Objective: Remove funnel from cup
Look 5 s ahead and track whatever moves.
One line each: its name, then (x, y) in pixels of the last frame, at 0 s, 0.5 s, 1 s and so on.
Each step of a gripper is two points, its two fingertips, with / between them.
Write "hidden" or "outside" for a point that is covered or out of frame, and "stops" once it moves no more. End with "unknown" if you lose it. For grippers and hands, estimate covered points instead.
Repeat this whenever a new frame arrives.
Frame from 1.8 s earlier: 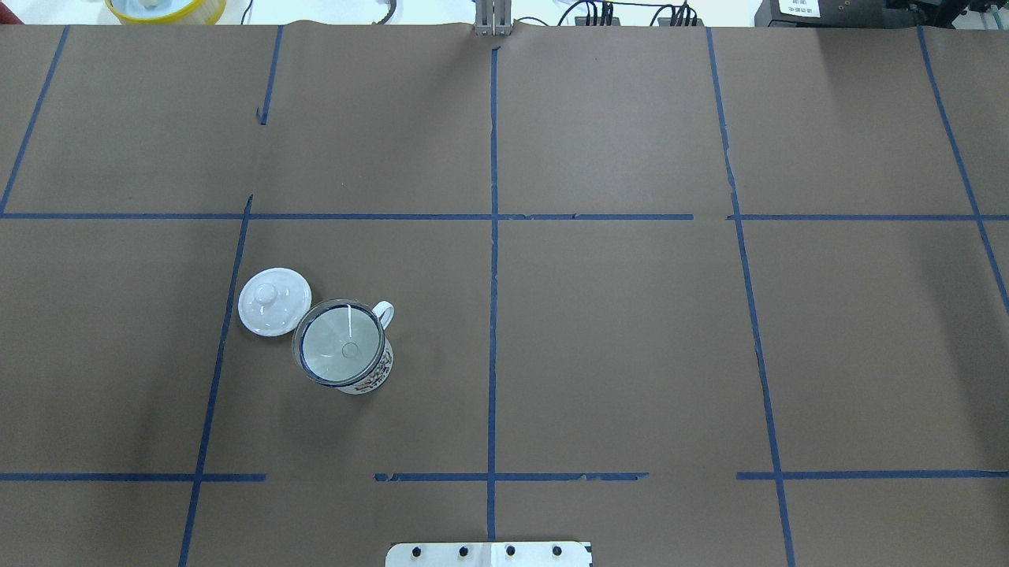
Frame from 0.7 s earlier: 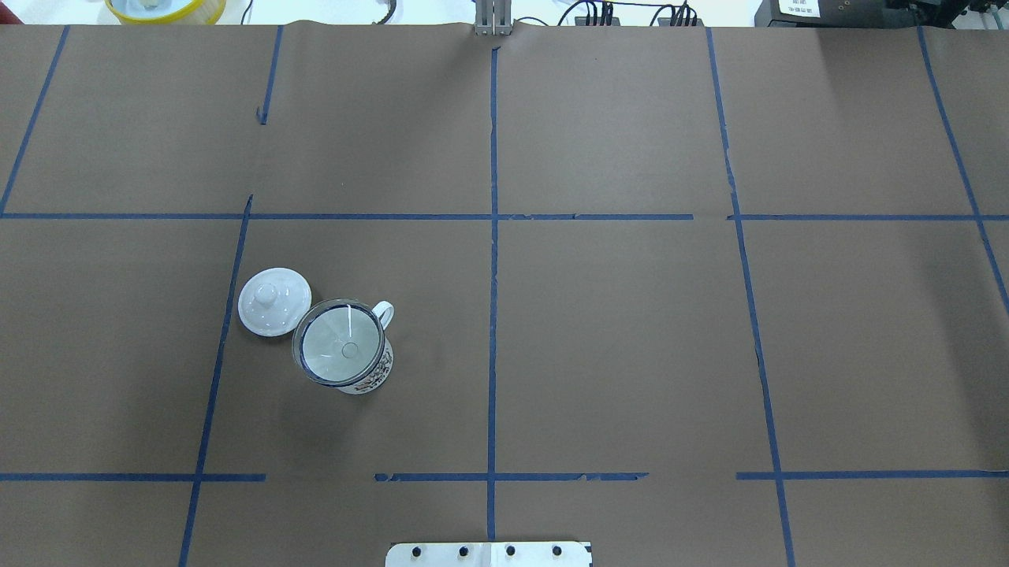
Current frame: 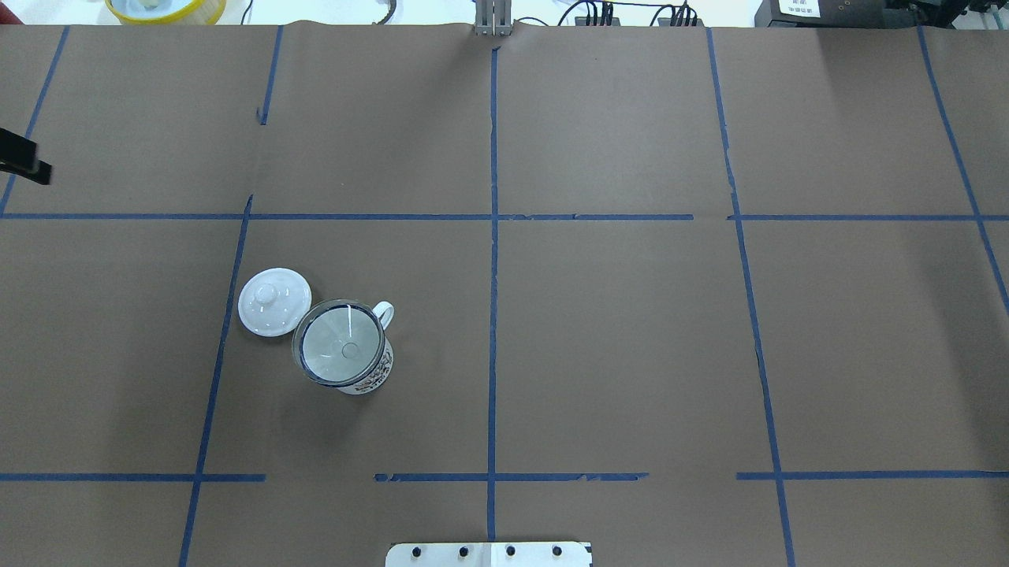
clear glass funnel: (339, 343) (339, 343) (339, 343) (339, 343) (338, 343) (338, 343) (335, 342) (302, 295) (277, 221) (255, 140) (253, 86)
robot's left gripper: (16, 186)/(94, 189) (180, 234)/(258, 240) (275, 287)/(347, 290) (321, 332)/(385, 332) (349, 345)/(394, 345) (369, 345)/(383, 345) (378, 343)/(381, 343) (356, 293)/(359, 292) (294, 209)/(298, 208) (274, 105)/(277, 103) (273, 40)/(275, 37)

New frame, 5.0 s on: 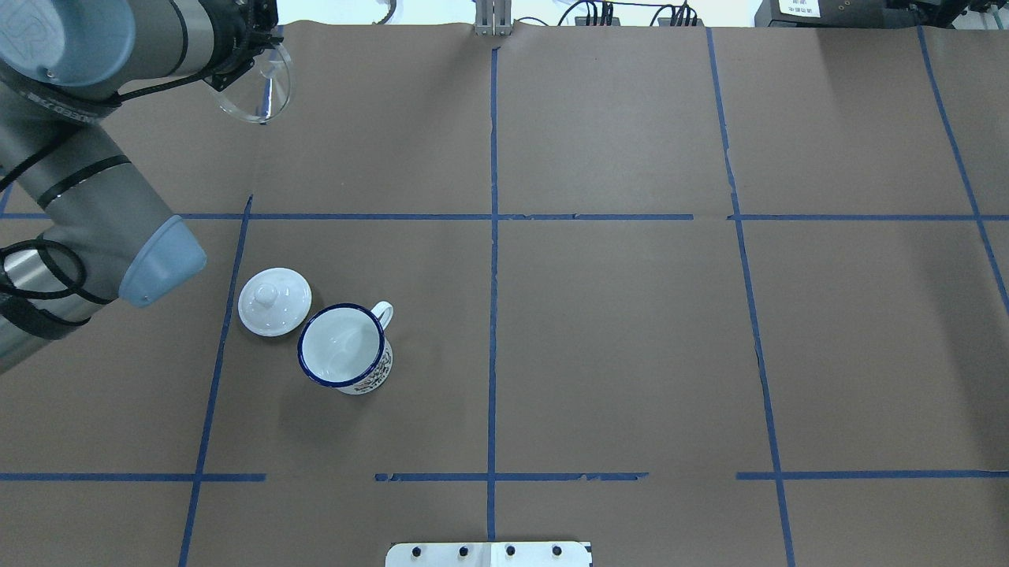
clear glass funnel: (254, 85) (279, 90) (296, 131) (295, 140) (300, 149) (308, 156) stops
robot's left gripper: (273, 39)/(275, 36) (287, 54)/(288, 51) (304, 98)/(304, 95) (304, 109)/(305, 106) (303, 114)/(304, 111) (302, 134)/(309, 112) (299, 152)/(320, 106) (290, 169)/(323, 130) (251, 203)/(300, 175) (227, 225)/(285, 215) (221, 237)/(280, 235)

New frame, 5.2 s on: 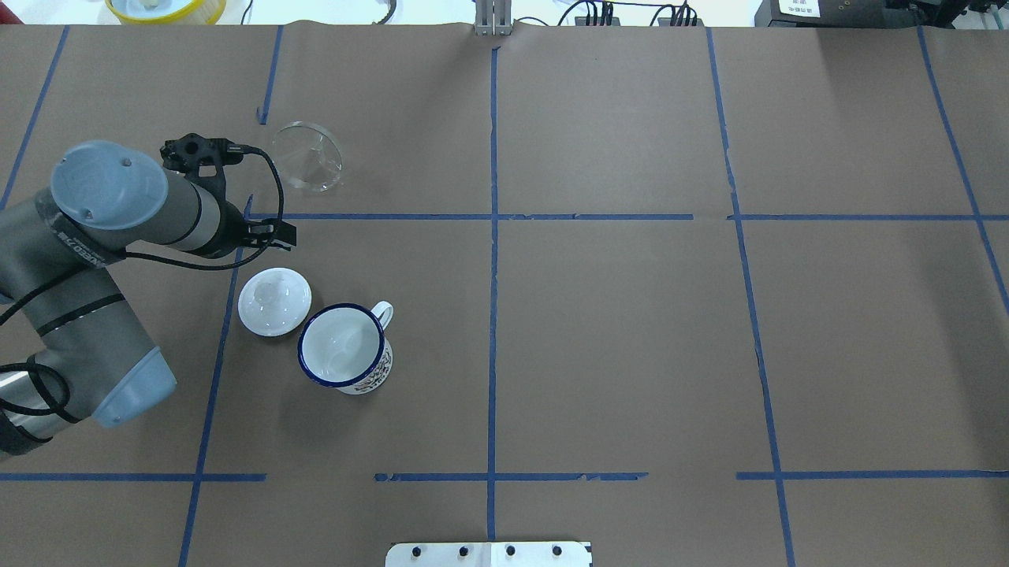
white lid with knob: (274, 301) (274, 301) (274, 301) (274, 301) (274, 301) (274, 301) (274, 303) (259, 291) (258, 288) (318, 325) (327, 331)
robot's left gripper: (226, 245)/(285, 243) (237, 272)/(295, 272) (242, 278)/(291, 278) (248, 286)/(288, 286) (246, 289)/(283, 289) (251, 291)/(280, 291) (257, 293)/(280, 293) (229, 277)/(255, 278) (232, 272)/(261, 269) (296, 310)/(323, 305) (308, 315)/(335, 311)

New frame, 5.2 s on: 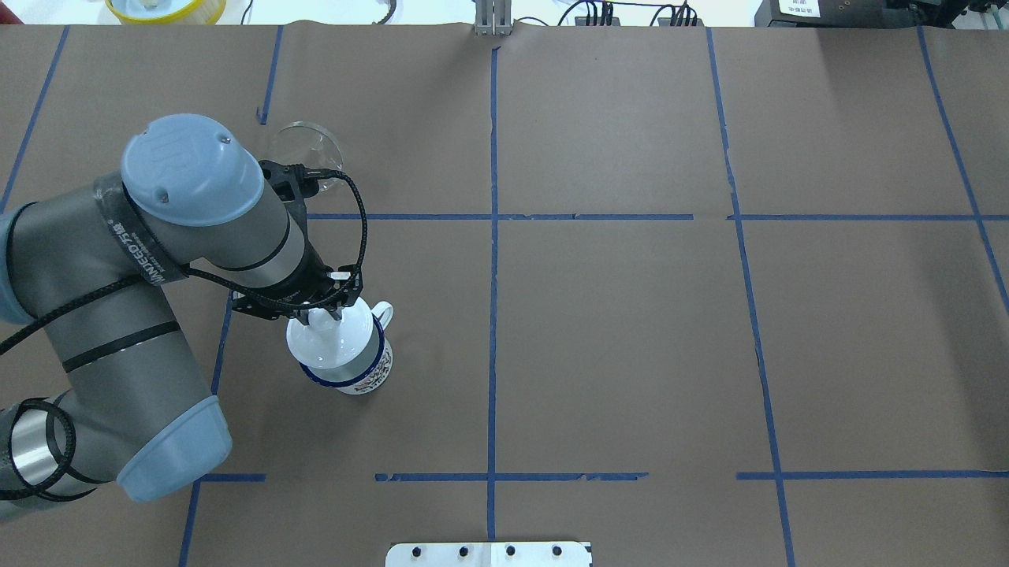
robot's left gripper: (309, 317)/(336, 313) (313, 323)/(340, 319) (311, 325)/(348, 319) (294, 323)/(364, 313) (284, 283)/(355, 274) (198, 170)/(270, 175) (12, 85)/(84, 106) outside outside outside outside

